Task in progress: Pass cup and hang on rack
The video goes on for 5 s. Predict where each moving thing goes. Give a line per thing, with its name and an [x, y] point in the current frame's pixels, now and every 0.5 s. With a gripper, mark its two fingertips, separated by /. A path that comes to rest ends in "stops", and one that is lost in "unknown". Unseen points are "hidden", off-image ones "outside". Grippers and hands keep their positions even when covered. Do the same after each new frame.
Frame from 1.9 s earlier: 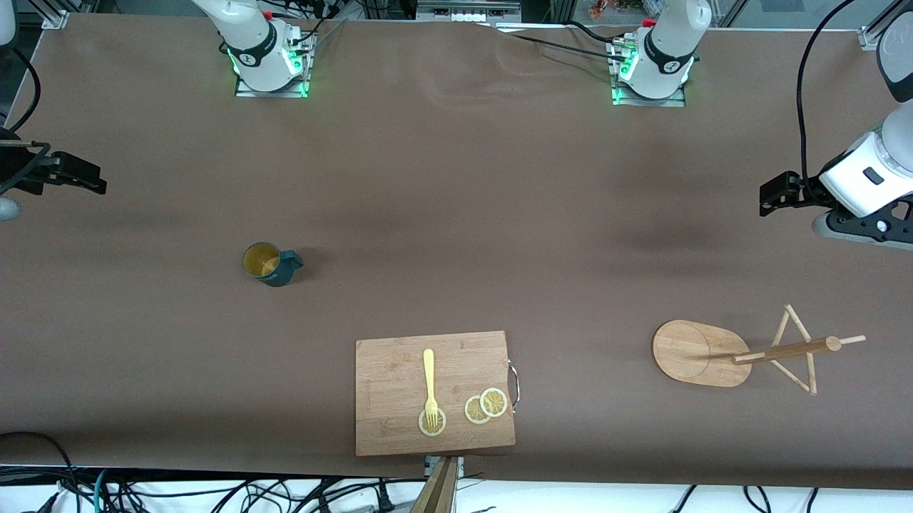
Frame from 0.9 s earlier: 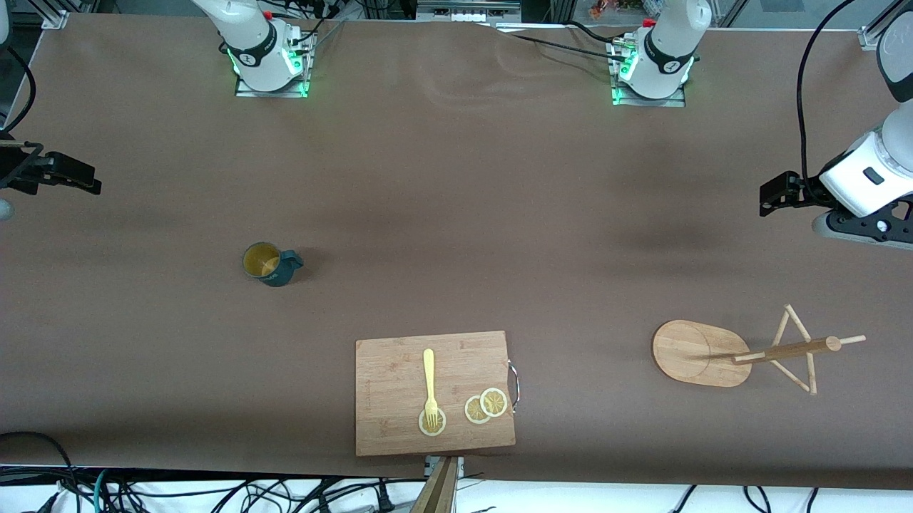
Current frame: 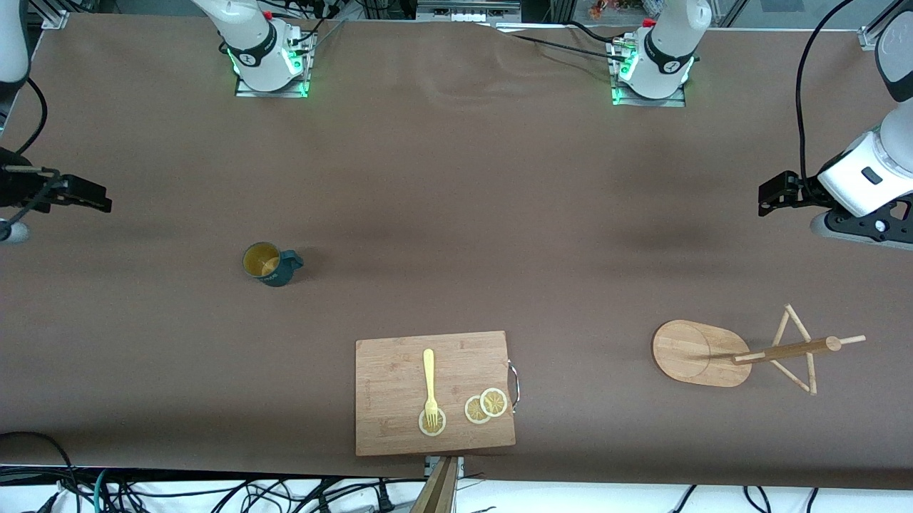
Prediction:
teal cup with yellow interior: [271, 265] [271, 265] [271, 265] [271, 265] [271, 265] [271, 265] [281, 273] [332, 278] [438, 266] [505, 246] [535, 219]
robot's right gripper: [51, 207]/[107, 207] [106, 248]/[154, 247] [174, 272]/[216, 274] [207, 267]/[246, 270] [224, 261]/[262, 265] [236, 261]/[257, 263] [245, 268]/[246, 268] [294, 280]/[295, 280] [413, 264]/[414, 264] [485, 238]/[486, 239] [516, 211]/[517, 211]

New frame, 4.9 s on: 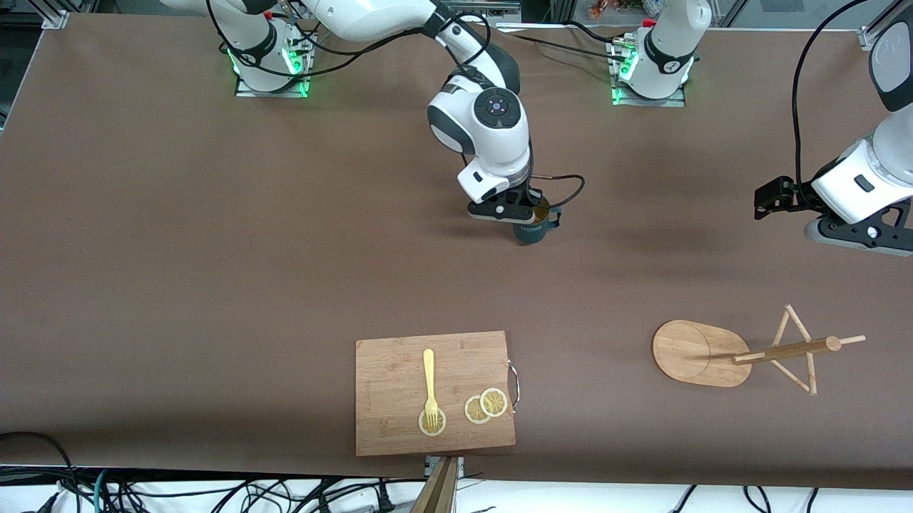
robot's left gripper: [758, 214]/[814, 223] [758, 214]/[814, 223] [757, 216]/[812, 226] [739, 229]/[790, 238] [751, 235]/[798, 240] [724, 212]/[760, 233] [692, 220]/[712, 254] [647, 233]/[659, 272] [625, 227]/[635, 266] [593, 216]/[602, 252] [570, 215]/[579, 249]
robot's right gripper: [512, 213]/[514, 214] [523, 208]/[525, 208] [526, 205]/[528, 205] [523, 206]/[526, 206] [513, 204]/[538, 208] [472, 215]/[513, 220] [380, 251]/[426, 248] [262, 276]/[312, 266] [144, 268]/[198, 258] [54, 222]/[116, 219] outside/[59, 188]

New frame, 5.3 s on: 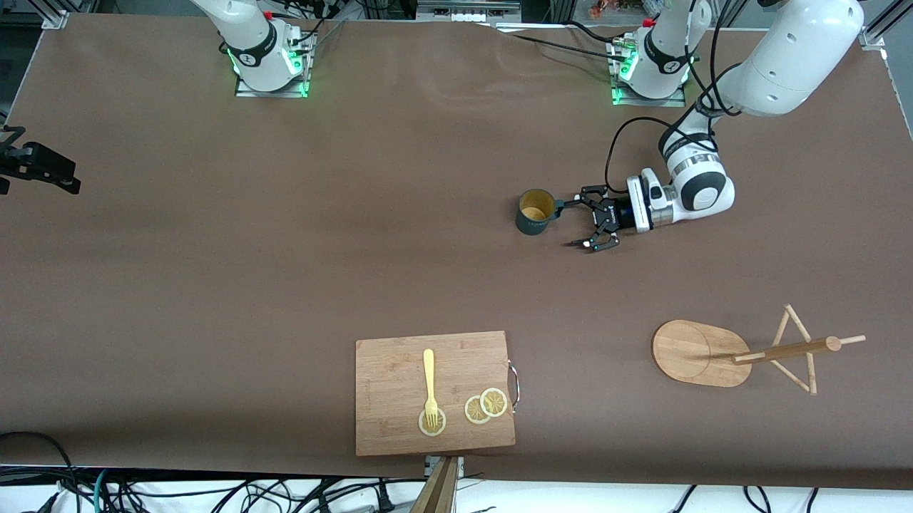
teal cup with yellow interior: [536, 212] [535, 212] [535, 212] [535, 212] [535, 214] [548, 220] [577, 226] [613, 232] [659, 246] [694, 257] [723, 264]
robot's left gripper: [564, 208]/[571, 243] [560, 203]/[566, 239] [555, 190]/[560, 225] [545, 197]/[549, 220] [547, 207]/[549, 215] [559, 212]/[561, 220] [577, 219]/[579, 227] [623, 219]/[625, 228] [671, 229]/[669, 238] [707, 240]/[703, 246] [738, 227]/[731, 230]

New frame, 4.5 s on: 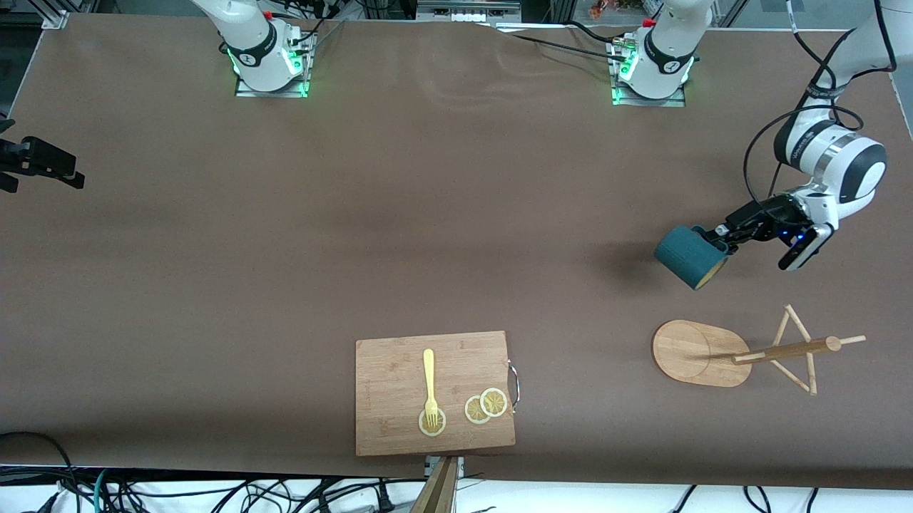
teal cup with yellow interior: [692, 256] [721, 264] [750, 271] [773, 281] [778, 299] [782, 306] [781, 312] stops
robot's left gripper: [705, 239]/[701, 246] [734, 227]/[728, 231] [778, 240]/[769, 241] [795, 270]/[787, 269] [802, 287]/[793, 284] [808, 293]/[799, 290] [808, 296]/[799, 293] [797, 294]/[774, 281] [777, 274]/[783, 264] [779, 252]/[811, 250] [768, 231]/[822, 238]

